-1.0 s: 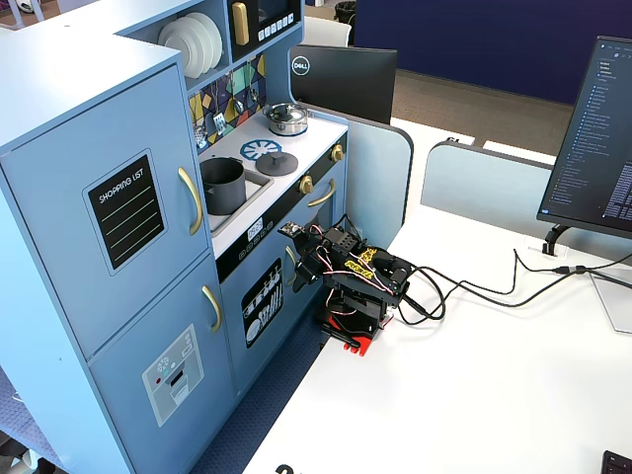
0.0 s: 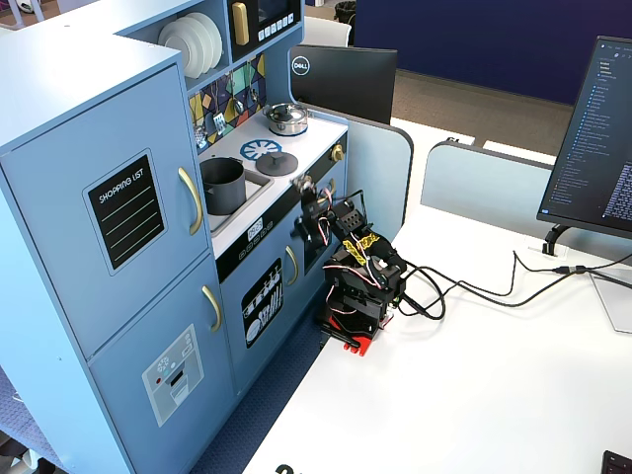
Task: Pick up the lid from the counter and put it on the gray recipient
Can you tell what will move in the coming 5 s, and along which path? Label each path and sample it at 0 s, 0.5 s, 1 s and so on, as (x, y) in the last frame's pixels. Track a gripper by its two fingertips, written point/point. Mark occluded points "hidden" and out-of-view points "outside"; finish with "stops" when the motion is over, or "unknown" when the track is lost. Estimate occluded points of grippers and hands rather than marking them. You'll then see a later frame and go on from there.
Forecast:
gray pot lid: (276, 164) (276, 164) (276, 164) (276, 164) (276, 164) (277, 163) (275, 155) (254, 147) (231, 160) (224, 168) (222, 170)
black robot gripper: (291, 236)/(294, 233) (285, 172)/(288, 169) (274, 165)/(298, 159) (268, 165)/(293, 156) (266, 162)/(285, 154) (269, 158)/(278, 154) (267, 150)/(275, 147) (247, 144)/(253, 139) (223, 158)/(229, 152) (212, 165)/(218, 159) (207, 168)/(216, 159)

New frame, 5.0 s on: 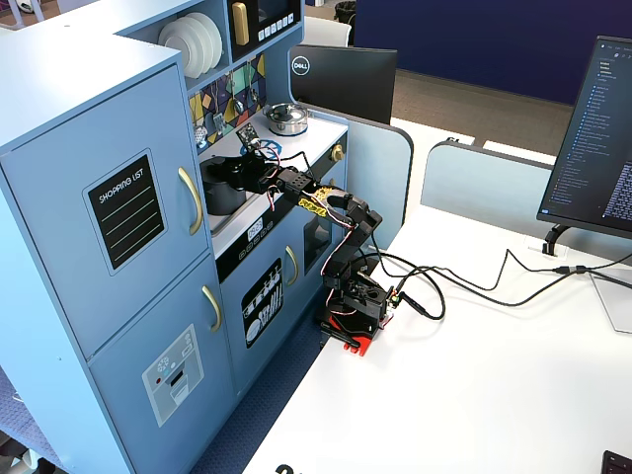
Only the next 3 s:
black robot gripper: (207, 168)/(216, 159) (206, 169)/(215, 157) (210, 167)/(229, 149) (259, 215)/(270, 205) (286, 269)/(287, 263) (296, 290)/(293, 285) (294, 290)/(291, 285)

